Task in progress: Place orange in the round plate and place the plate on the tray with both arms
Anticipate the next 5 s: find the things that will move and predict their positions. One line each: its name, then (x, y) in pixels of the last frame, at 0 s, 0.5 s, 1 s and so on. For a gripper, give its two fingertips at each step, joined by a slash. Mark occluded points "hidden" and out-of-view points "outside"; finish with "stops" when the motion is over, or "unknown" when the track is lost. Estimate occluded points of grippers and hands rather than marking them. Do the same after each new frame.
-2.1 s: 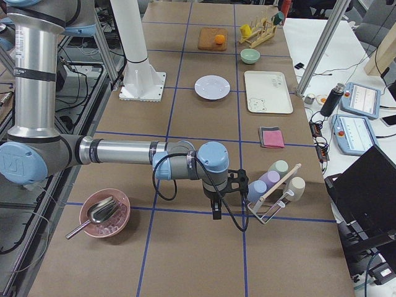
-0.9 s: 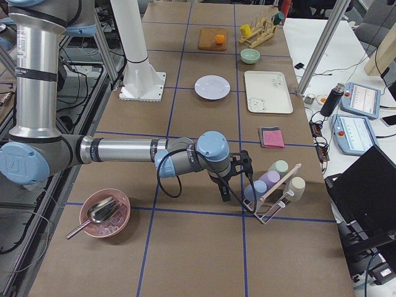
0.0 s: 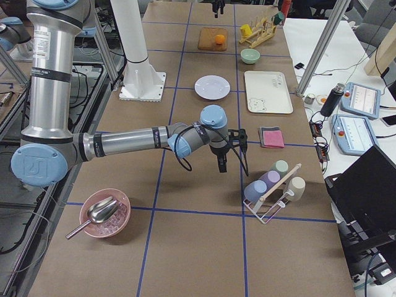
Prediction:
orange: (220, 39) (220, 39) (220, 39) (221, 39) (223, 40) (222, 47) (217, 62) (212, 78) (210, 85) stops
robot's left gripper: (222, 16)/(217, 19) (226, 33)/(221, 37) (225, 37)/(220, 41) (224, 39)/(219, 43) (225, 40)/(222, 43) (227, 52)/(225, 56) (218, 71)/(217, 76) (214, 82)/(213, 89) (213, 81)/(212, 89) (225, 59)/(222, 67) (235, 24)/(231, 31)
robot's right gripper: (223, 152)/(224, 170) (222, 151)/(223, 169) (222, 151)/(224, 169) (223, 151)/(224, 169) (224, 149)/(225, 167) (230, 136)/(227, 154) (231, 122)/(225, 140) (230, 111)/(223, 128) (224, 101)/(217, 117) (218, 93)/(210, 107) (209, 86)/(202, 99)

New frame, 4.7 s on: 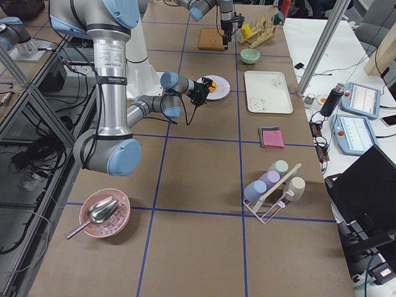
orange: (210, 87) (210, 86) (209, 86) (209, 86) (210, 86) (216, 85) (222, 85) (230, 82) (243, 76) (250, 77) (256, 80)
round white plate: (212, 87) (212, 87) (212, 87) (212, 87) (212, 87) (214, 86) (217, 84) (223, 81) (235, 76) (246, 78) (256, 83)
robot's left gripper: (230, 43)/(227, 51) (238, 11)/(232, 17) outside outside stops
robot's right gripper: (214, 89)/(207, 103) (208, 87)/(200, 100) (208, 87)/(200, 99) (211, 89)/(202, 99) (212, 90)/(203, 100) (211, 90)/(205, 97) (209, 94)/(207, 96) (214, 86)/(214, 87) (226, 81)/(225, 81) (254, 84)/(253, 84) (264, 86)/(263, 87)

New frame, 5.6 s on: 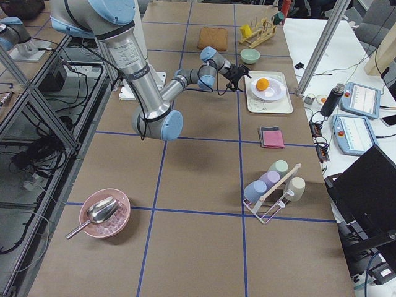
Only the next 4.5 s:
robot's right gripper: (250, 80)/(243, 91) (252, 92)/(246, 104) (253, 126)/(253, 141) (233, 171)/(235, 191) (210, 189)/(208, 212) stops

